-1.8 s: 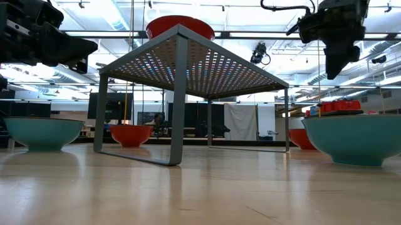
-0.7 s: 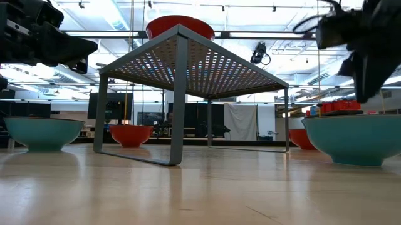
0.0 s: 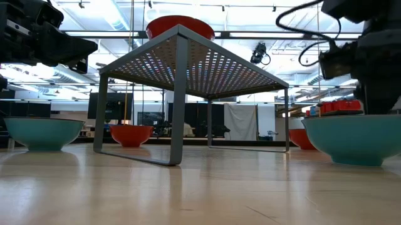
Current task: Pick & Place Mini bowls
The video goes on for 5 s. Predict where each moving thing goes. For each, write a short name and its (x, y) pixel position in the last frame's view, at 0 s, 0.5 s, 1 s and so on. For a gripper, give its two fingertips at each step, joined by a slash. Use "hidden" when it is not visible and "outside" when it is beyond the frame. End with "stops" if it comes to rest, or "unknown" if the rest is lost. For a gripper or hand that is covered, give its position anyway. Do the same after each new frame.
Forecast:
teal bowl: (358, 138) (358, 138) (358, 138) (358, 138) (358, 138) (361, 139) (370, 134) (348, 74) (320, 23) (265, 12) (231, 28)
robot's right gripper: (374, 123)/(372, 129) (364, 123)/(367, 131) (364, 128)/(368, 135) (365, 131)/(369, 137) (366, 133)/(368, 135) (365, 131)/(366, 132) (370, 120)/(370, 121) (351, 78)/(351, 78) (319, 35)/(319, 35) (274, 25)/(274, 25) (246, 37)/(246, 37)

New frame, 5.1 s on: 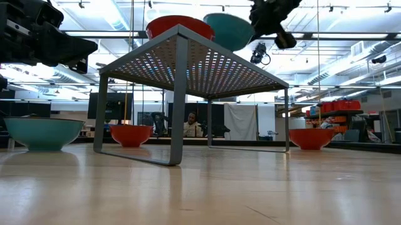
teal bowl: (228, 32) (229, 53) (232, 58) (232, 60) stops
robot's right gripper: (244, 42)/(244, 42) (244, 59)/(244, 59) (248, 63)/(248, 63) (248, 66)/(248, 66) (244, 64)/(247, 67) (242, 62)/(248, 68) (242, 65)/(248, 70) (241, 63)/(250, 72) (248, 47)/(260, 60) (274, 39)/(283, 52) (304, 52)/(309, 63)

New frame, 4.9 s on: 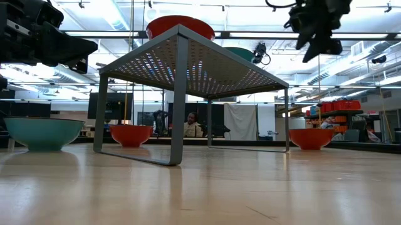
robot's right gripper: (297, 49)/(304, 61) (317, 58)/(317, 68) (320, 77)/(314, 78) (319, 96)/(308, 94) (327, 116)/(316, 112) (332, 125)/(321, 121) (327, 132)/(317, 126) (327, 135)/(317, 129) (327, 136)/(317, 131) (324, 135)/(319, 132) (321, 133)/(321, 133)

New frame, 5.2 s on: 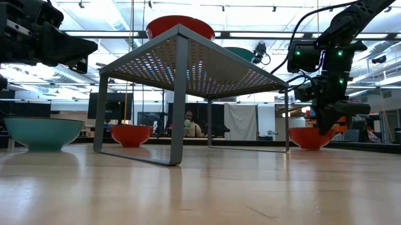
red bowl: (311, 137) (312, 127) (303, 97) (290, 66) (271, 41) (253, 15) (239, 0) hidden hidden (197, 0) (191, 0)
robot's right gripper: (321, 133)/(321, 133) (322, 124)/(322, 124) (309, 93)/(309, 93) (297, 60)/(297, 60) (284, 34)/(284, 34) (261, 8)/(261, 8) outside outside outside outside outside

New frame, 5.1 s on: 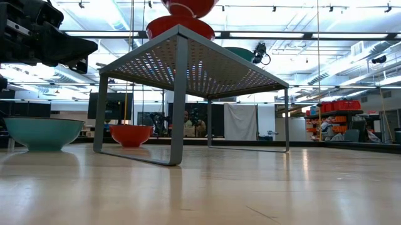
red bowl: (189, 0) (181, 11) (179, 20) (179, 26) (178, 29) (176, 30) (174, 30) stops
red bowl: (180, 35) (180, 35) (180, 35) (180, 35) (179, 35) (177, 36) (175, 36) stops
robot's right gripper: outside (210, 14)/(210, 14) (210, 28)/(210, 28) (213, 33)/(213, 33) (210, 38)/(210, 38) (206, 37)/(200, 34) (206, 36)/(198, 32) (205, 35)/(197, 32) (204, 34)/(197, 30) (209, 19)/(202, 16) (200, 4)/(198, 5)

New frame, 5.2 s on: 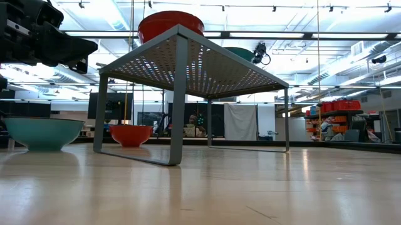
robot's right gripper: outside outside outside (189, 21)/(189, 21) (193, 32)/(193, 32) (193, 4)/(193, 4) outside outside outside (160, 6)/(160, 6) (159, 5)/(159, 5)

